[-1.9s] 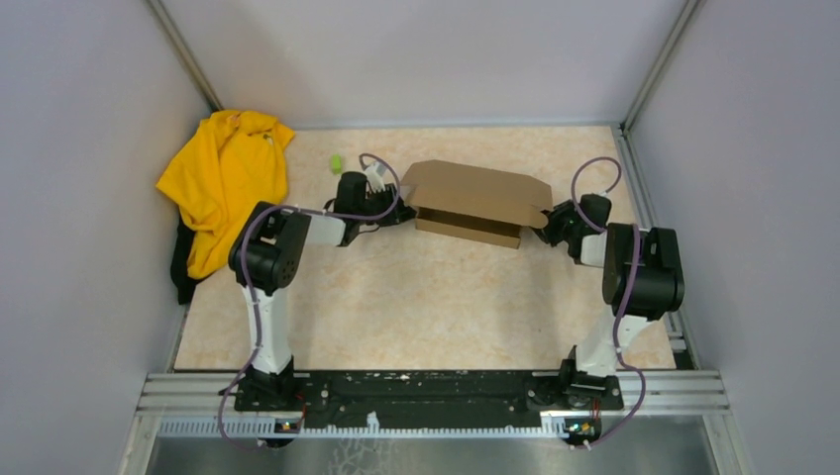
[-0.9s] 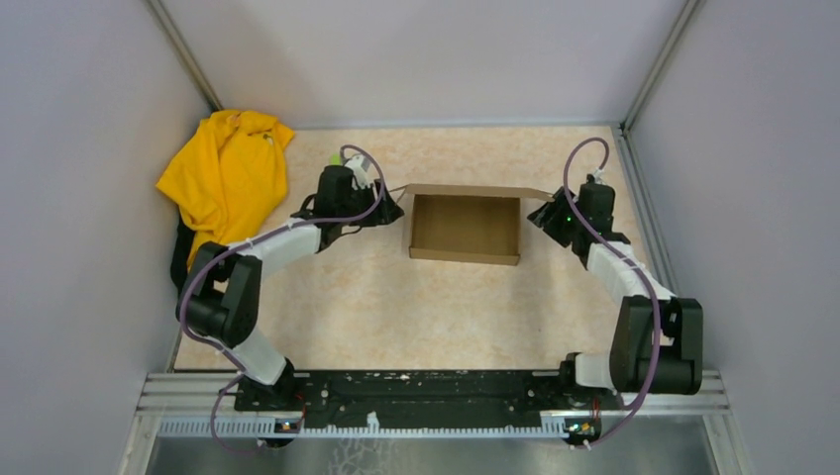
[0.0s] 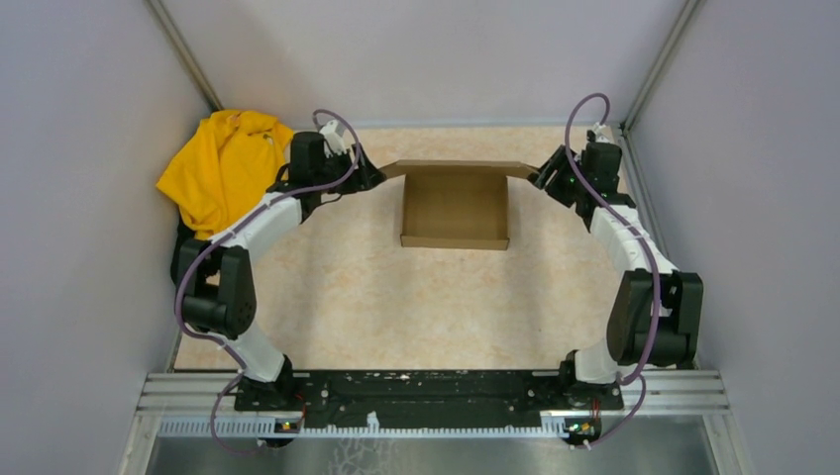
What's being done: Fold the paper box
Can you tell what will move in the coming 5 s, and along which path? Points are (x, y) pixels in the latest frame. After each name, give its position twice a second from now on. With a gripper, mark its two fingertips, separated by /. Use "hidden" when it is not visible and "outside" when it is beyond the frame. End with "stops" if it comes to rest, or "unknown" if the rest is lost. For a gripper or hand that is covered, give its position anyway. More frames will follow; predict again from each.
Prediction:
small green block: hidden hidden hidden (336, 164) hidden hidden hidden hidden hidden (395, 220) hidden
robot's left gripper: (367, 180)/(385, 177) (348, 176)/(367, 171) (331, 174)/(355, 167) (323, 165)/(352, 155) (321, 165)/(349, 157) (325, 168)/(341, 163) (329, 167)/(337, 165) (325, 193)/(332, 191) (347, 216)/(356, 215) (395, 228)/(404, 228) (421, 199)/(447, 204)

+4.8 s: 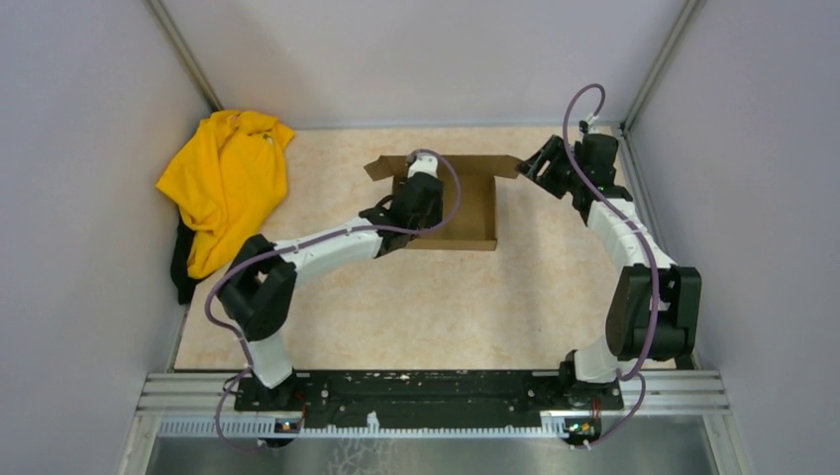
brown cardboard box: (444, 201) (444, 204) (444, 207) (441, 211) (435, 214) (430, 215) (431, 213) (432, 210) (432, 208) stops
robot's left gripper: (420, 205)/(437, 207) (415, 195)/(444, 201) (362, 206)/(397, 211) (345, 225)/(380, 229) (340, 196)/(374, 199) (345, 183)/(379, 188) (350, 171)/(384, 176) (355, 155)/(389, 161) (355, 149)/(390, 156) (352, 152)/(386, 158) (348, 152)/(382, 159)
robot's right gripper: (518, 168)/(533, 178) (518, 172)/(535, 182) (516, 183)/(535, 191) (509, 198)/(534, 200) (492, 207)/(520, 201) (492, 202)/(523, 194) (497, 206)/(529, 198) (493, 209)/(526, 197) (490, 199)/(518, 186) (505, 178)/(514, 174) (503, 175)/(506, 174)

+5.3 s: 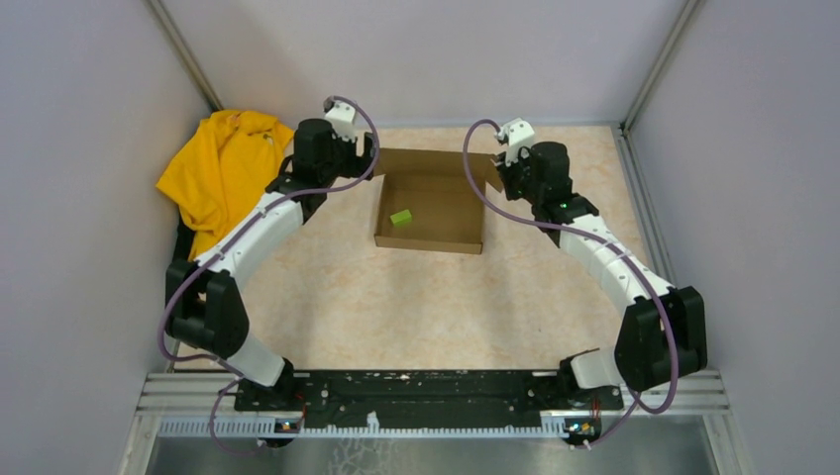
robot's left gripper: (340, 148)/(373, 156) (348, 153)/(368, 160) (352, 153)/(371, 159) (352, 152)/(365, 157) (351, 151)/(367, 157) (351, 144)/(364, 149) (351, 144)/(367, 150) (354, 151)/(367, 155) (359, 149)/(363, 150) (364, 147)/(366, 147) (368, 151)/(369, 152)
robot's right gripper: (501, 173)/(504, 171) (502, 172)/(504, 171) (499, 171)/(503, 169) (496, 171)/(501, 168) (494, 167)/(500, 164) (493, 168)/(498, 166) (492, 168)/(497, 166) (491, 169)/(496, 166) (492, 165)/(492, 165) (492, 157)/(492, 157) (487, 152)/(487, 152)

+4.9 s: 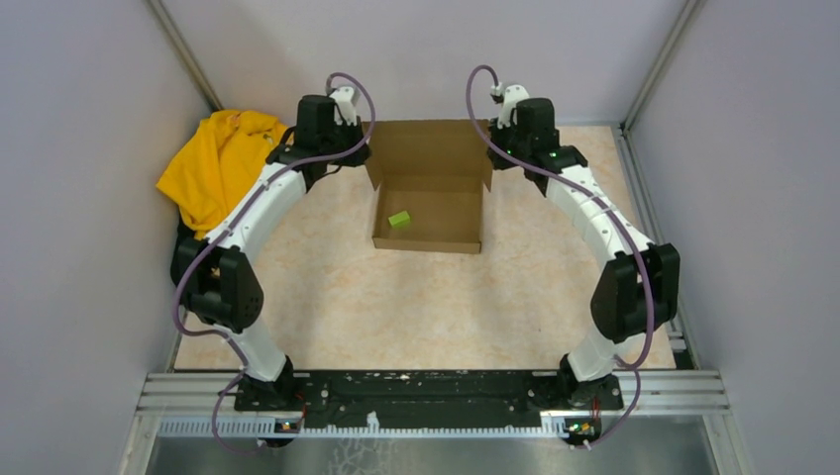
brown cardboard box: (428, 184) (427, 184) (427, 183) (428, 185) (427, 193) (425, 200) (425, 212) stops
small green block: (399, 219) (396, 222) (396, 222) (397, 221) (396, 222) (397, 212) (399, 202) hidden hidden hidden hidden
robot's left gripper: (368, 152)/(369, 152) (371, 151)/(372, 151) (375, 152)/(376, 152) (375, 153)/(376, 153) (376, 162)/(376, 162) (377, 185)/(377, 185) (374, 227)/(383, 228) (364, 246)/(379, 247) (363, 251)/(378, 252) (360, 245)/(378, 246) (361, 192)/(374, 193)
robot's right gripper: (488, 153)/(488, 153) (484, 151)/(485, 151) (483, 151)/(484, 152) (482, 152)/(483, 152) (483, 165)/(483, 165) (482, 183)/(482, 183) (471, 218)/(473, 218) (465, 237)/(475, 235) (479, 236)/(489, 234) (463, 192)/(474, 191) (447, 212)/(455, 210)

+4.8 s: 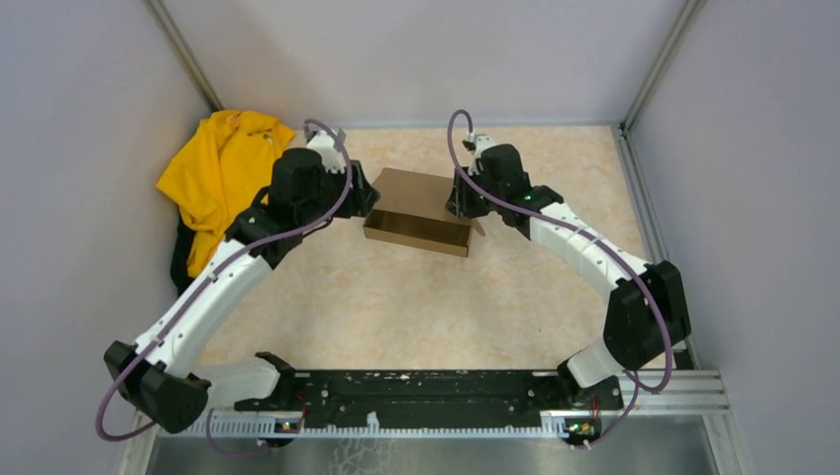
robot's left gripper: (355, 193)/(377, 194) (374, 216)/(381, 216) (375, 238)/(381, 238) (373, 213)/(382, 213) (382, 221)/(387, 221) (365, 212)/(378, 212) (338, 229)/(366, 221) (347, 215)/(370, 211) (359, 222)/(379, 219) stops
robot's right gripper: (447, 205)/(456, 204) (448, 217)/(456, 216) (456, 239)/(464, 238) (457, 236)/(465, 235) (456, 230)/(460, 230) (471, 223)/(478, 222) (483, 236)/(510, 243) (472, 224)/(487, 233) (469, 221)/(480, 231) (463, 217)/(475, 227) (458, 218)/(470, 228)

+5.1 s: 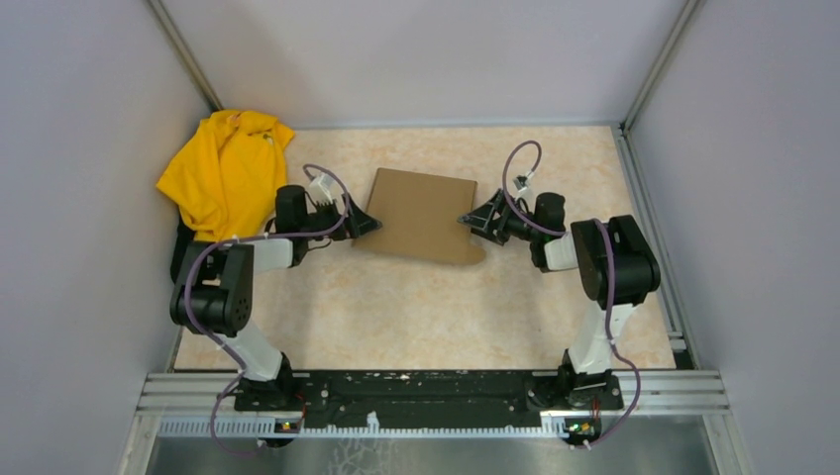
brown cardboard box: (417, 215) (422, 208) (421, 209) (420, 225) (419, 252) (422, 252) (423, 235) (420, 225) (422, 218) stops
robot's left gripper: (363, 226)/(381, 224) (364, 220)/(383, 219) (361, 217)/(380, 216) (357, 224)/(375, 221) (356, 240)/(373, 233) (358, 242)/(376, 233) (362, 226)/(380, 215) (360, 208)/(376, 195) (360, 198)/(375, 187) (360, 200)/(373, 187) (358, 192)/(371, 180)
robot's right gripper: (458, 218)/(470, 229) (460, 207)/(474, 215) (464, 204)/(479, 210) (466, 216)/(482, 222) (468, 237)/(483, 246) (469, 226)/(484, 240) (469, 200)/(482, 217) (469, 187)/(478, 206) (473, 181)/(483, 199) (479, 176)/(493, 195) (497, 174)/(517, 193)

